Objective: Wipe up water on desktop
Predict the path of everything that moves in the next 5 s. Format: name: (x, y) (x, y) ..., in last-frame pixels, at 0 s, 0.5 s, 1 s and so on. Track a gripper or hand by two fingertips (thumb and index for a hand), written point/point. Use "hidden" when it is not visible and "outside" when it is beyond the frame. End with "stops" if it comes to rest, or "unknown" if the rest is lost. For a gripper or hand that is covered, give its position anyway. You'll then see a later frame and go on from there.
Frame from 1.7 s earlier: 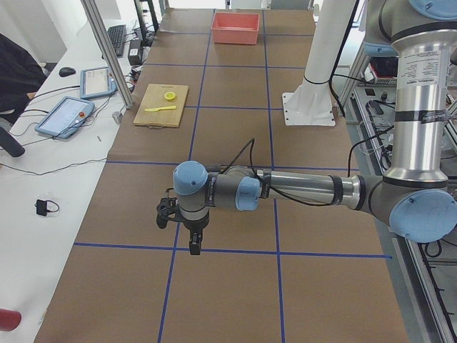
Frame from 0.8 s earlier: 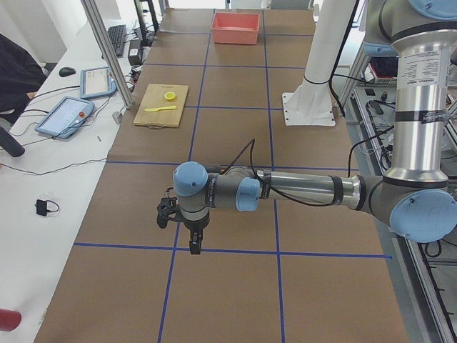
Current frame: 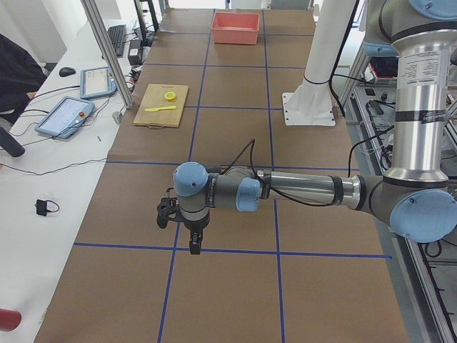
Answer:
human hand on the left: outside outside outside outside outside (40, 91)/(40, 97) (70, 74)/(76, 71) stops
robot's left gripper: (198, 250)/(201, 225) (198, 250)/(201, 225) (198, 250)/(201, 225) (198, 250)/(201, 225) (197, 249)/(200, 224) (193, 243)/(197, 218) (187, 229)/(192, 205) (183, 200)/(185, 177) (190, 181)/(189, 160) (199, 174)/(198, 154) (204, 176)/(202, 159)

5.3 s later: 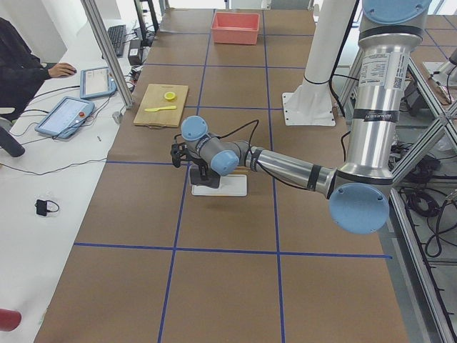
dark grey cloth: (205, 177) (205, 177) (202, 171) (200, 165) (197, 158) (193, 142) (189, 124) (198, 111) (209, 99) (218, 90) (224, 85)
human hand on the right: outside outside outside outside (91, 42)/(99, 39) (101, 38)/(108, 35) (113, 33)/(120, 32) (104, 37)/(113, 33) outside outside outside
robot's left gripper: (205, 177)/(204, 161) (207, 177)/(205, 166) (207, 174)/(206, 171) (208, 167)/(208, 166) (202, 154)/(202, 153) (189, 127)/(188, 126) (188, 110)/(188, 110) (198, 98)/(198, 97) (211, 86)/(211, 86) (216, 79)/(215, 78) (223, 75)/(222, 75)
robot's right gripper: (227, 4)/outside (227, 3)/outside (226, 3)/outside (225, 3)/outside (224, 3)/outside (223, 4)/(224, 0) (216, 12)/(214, 8) (215, 22)/(207, 19) (223, 41)/(212, 39) (238, 65)/(225, 63) (242, 72)/(229, 69)

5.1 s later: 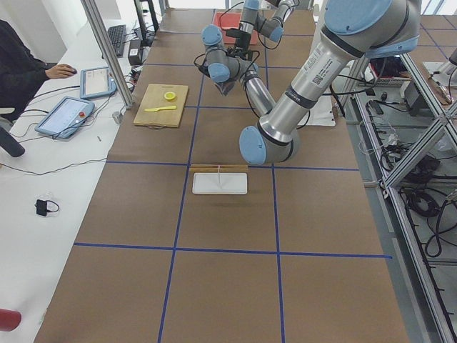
dark grey cloth: (225, 84) (227, 83) (229, 83) (229, 81) (224, 72) (220, 64) (215, 54) (210, 43) (216, 51) (222, 58) (235, 68)
robot's left gripper: (225, 75)/(224, 75) (228, 74)/(227, 73) (228, 73)/(228, 73) (228, 74)/(228, 74) (228, 76)/(227, 74) (216, 86)/(206, 72) (192, 98)/(186, 80) (179, 118)/(180, 99) (173, 138)/(178, 120) (175, 154)/(180, 135) (174, 163)/(178, 144)
robot's right gripper: (242, 72)/(229, 69) (242, 72)/(229, 69) (239, 73)/(231, 72) (235, 73)/(234, 73) (234, 72)/(234, 72) (224, 64)/(224, 64) (215, 50)/(214, 50) (212, 36)/(212, 36) (215, 37)/(215, 37) (226, 55)/(226, 55) (241, 72)/(241, 72)

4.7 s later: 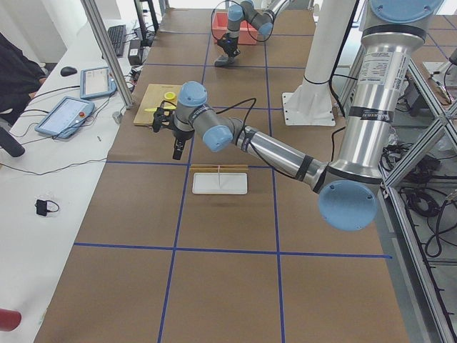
dark grey cloth: (224, 61) (242, 74) (238, 72) (231, 70) (221, 67) (218, 66) (233, 68) (248, 70) (248, 71) (233, 71) (219, 70)
robot's left gripper: (176, 159)/(180, 140) (173, 163)/(177, 145) (173, 163)/(177, 144) (173, 162)/(177, 143) (173, 163)/(177, 144) (174, 165)/(177, 146) (173, 167)/(177, 149) stops
robot's right gripper: (232, 63)/(232, 63) (248, 76)/(247, 75) (248, 77)/(248, 77) (226, 69)/(226, 69) (211, 63)/(211, 63) (213, 65)/(213, 65) (237, 68)/(236, 67) (257, 70)/(256, 70) (248, 78)/(247, 78) (226, 75)/(226, 75) (213, 70)/(213, 70)

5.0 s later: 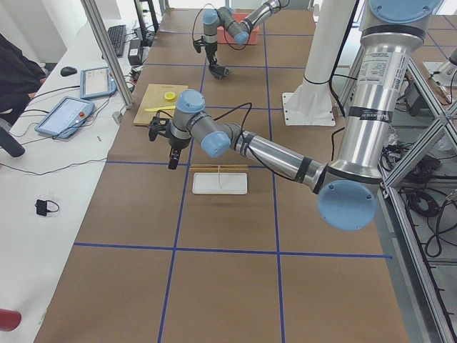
dark grey cloth: (219, 71) (216, 54) (213, 37) (222, 18) (230, 13) (237, 15) (241, 24) (241, 29) stops
robot's left gripper: (171, 168)/(175, 149) (171, 170)/(175, 151) (172, 171)/(175, 152) (172, 172)/(176, 153) (173, 173)/(177, 155) (174, 174)/(177, 156) (175, 174)/(178, 156) (179, 182)/(183, 163) (185, 216)/(193, 197) (194, 247)/(200, 224) (203, 251)/(206, 226)
robot's right gripper: (214, 70)/(213, 70) (202, 59)/(202, 59) (210, 36)/(210, 36) (223, 9)/(222, 9) (234, 4)/(233, 3) (239, 8)/(239, 8) (240, 10)/(238, 7) (234, 10)/(229, 3) (229, 8)/(225, 1) (229, 8)/(227, 3) (228, 9)/(228, 5)

